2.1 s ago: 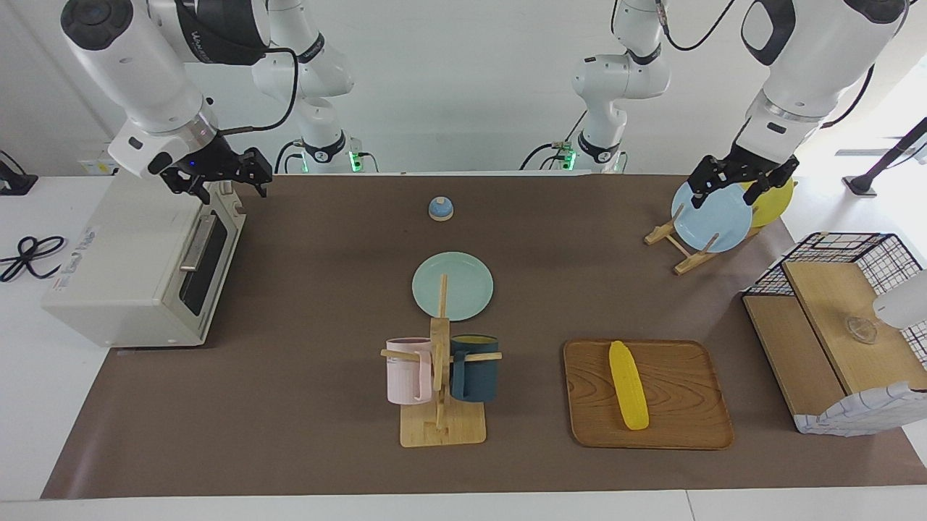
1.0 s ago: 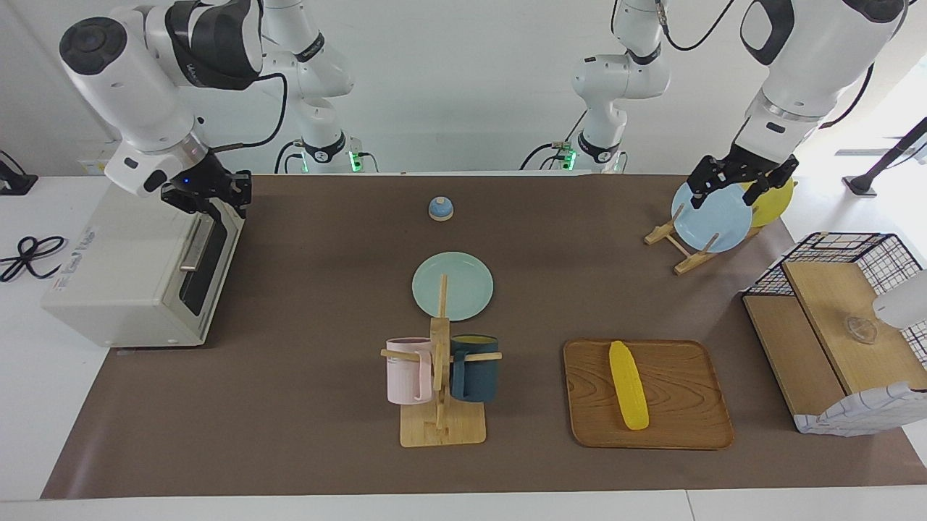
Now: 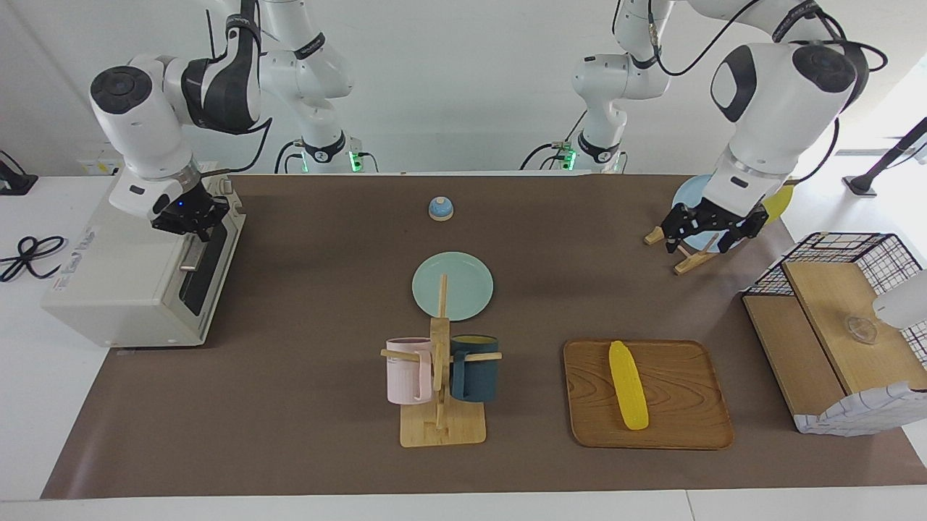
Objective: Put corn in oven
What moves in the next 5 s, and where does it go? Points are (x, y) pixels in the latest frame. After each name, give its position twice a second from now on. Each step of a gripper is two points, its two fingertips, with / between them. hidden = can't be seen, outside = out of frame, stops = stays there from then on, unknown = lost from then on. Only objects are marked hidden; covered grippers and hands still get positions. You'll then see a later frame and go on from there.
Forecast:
yellow corn cob: (629, 385) (629, 385) (629, 385) (629, 385) (629, 385) (629, 385) (629, 384) (624, 358) (598, 303) (534, 264) (483, 259)
oven door with glass window: (209, 268) (211, 268) (213, 269) (224, 272) (234, 276) (243, 281) (247, 283) stops
robot's left gripper: (673, 250)/(722, 249) (637, 315)/(682, 316) (614, 368)/(657, 370) (616, 385)/(659, 386) (613, 393)/(655, 394) (619, 395)/(647, 396) (619, 396)/(644, 397) (622, 375)/(647, 376) (581, 309)/(607, 310) (523, 275)/(548, 275) (469, 265)/(493, 266)
robot's right gripper: (203, 238)/(203, 238) (197, 237)/(198, 237) (214, 240)/(214, 240) (245, 249)/(245, 249) (273, 266)/(274, 266) (290, 282)/(290, 282) (293, 283)/(294, 283) (297, 283)/(297, 283) (328, 277)/(328, 277) (306, 285)/(325, 279) (287, 286)/(329, 275)

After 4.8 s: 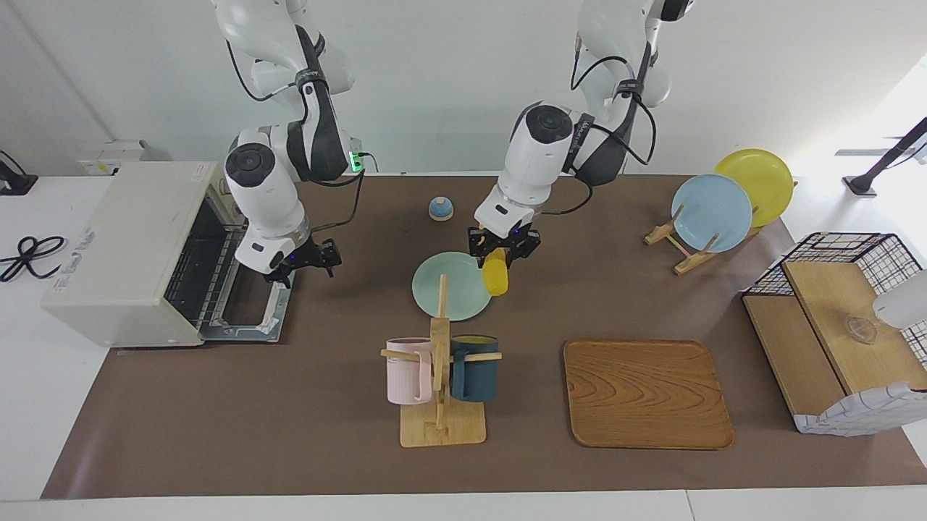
yellow corn cob: (494, 258) (464, 260) (456, 279) (455, 285) (455, 285) (455, 285) (449, 285) (441, 285) (429, 291) (394, 289) (316, 277)
light green plate: (452, 287) (452, 287) (452, 287) (452, 287) (452, 287) (452, 287) (452, 287) (446, 287) (435, 291) (398, 289) (320, 277)
robot's left gripper: (482, 268)/(505, 269) (451, 269)/(473, 270) (444, 287)/(465, 287) (441, 285)/(476, 287) (502, 273)/(544, 273) (615, 284)/(659, 282) (687, 252)/(733, 250) (687, 215)/(734, 213) (686, 216)/(733, 214) stops
robot's right gripper: (289, 286)/(328, 276) (290, 286)/(331, 275) (290, 286)/(331, 275) (291, 283)/(333, 271) (317, 279)/(358, 266) (423, 260)/(465, 251) (465, 291)/(500, 285) (472, 287)/(485, 285) (470, 282)/(471, 282) (437, 279)/(438, 278) (369, 275)/(370, 274)

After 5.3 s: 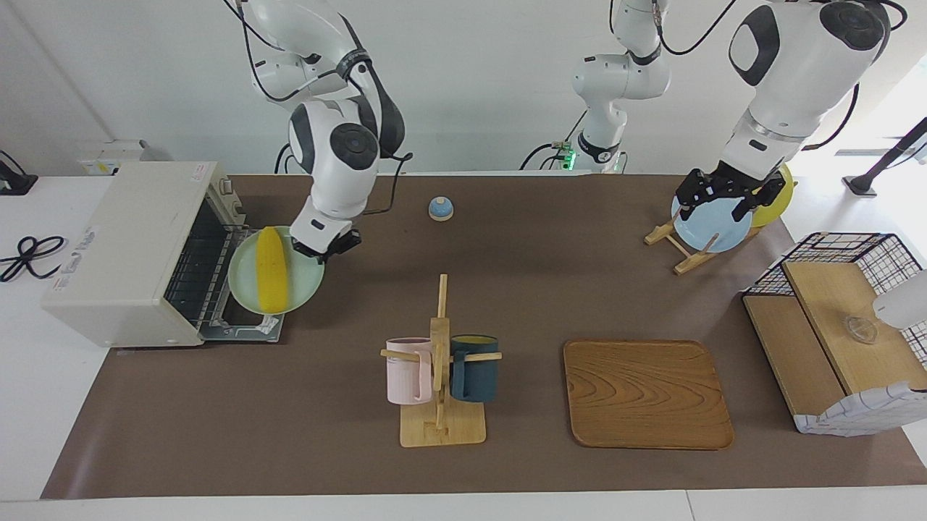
yellow corn cob: (272, 271) (215, 269) (200, 266) (195, 264) (208, 262) (211, 262) (211, 262) (211, 262) (210, 262) (205, 261) (180, 262)
light green plate: (275, 271) (221, 269) (206, 268) (200, 266) (206, 265) (207, 265) (207, 265) (207, 265) (206, 264) (202, 263) (176, 265)
oven door with glass window: (252, 285) (252, 285) (252, 285) (252, 285) (252, 285) (252, 285) (252, 285) (252, 285) (250, 284) (245, 282) (214, 270)
robot's right gripper: (319, 262)/(320, 262) (263, 260)/(264, 260) (240, 259)/(242, 259) (239, 259)/(240, 259) (233, 261)/(251, 259) (269, 256)/(279, 254) (310, 260)/(311, 260) (310, 260)/(310, 260) (303, 259)/(303, 259) (296, 252)/(297, 252) (228, 228)/(228, 228)

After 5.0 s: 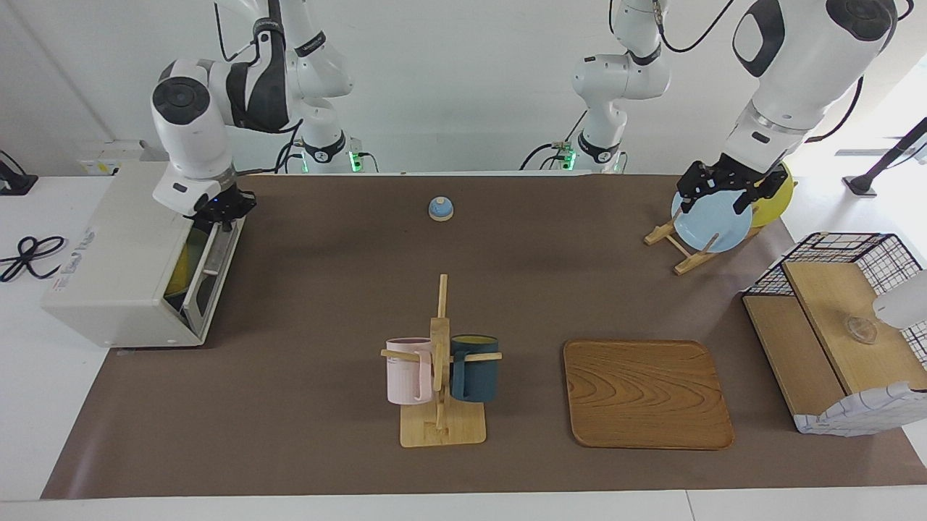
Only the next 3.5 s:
robot's right gripper: (225, 227)/(226, 227) (211, 216)/(212, 216) (244, 202)/(257, 199) (244, 213)/(273, 205) (227, 212)/(279, 202) (227, 203)/(279, 194) (222, 204)/(274, 196) (216, 204)/(268, 196)

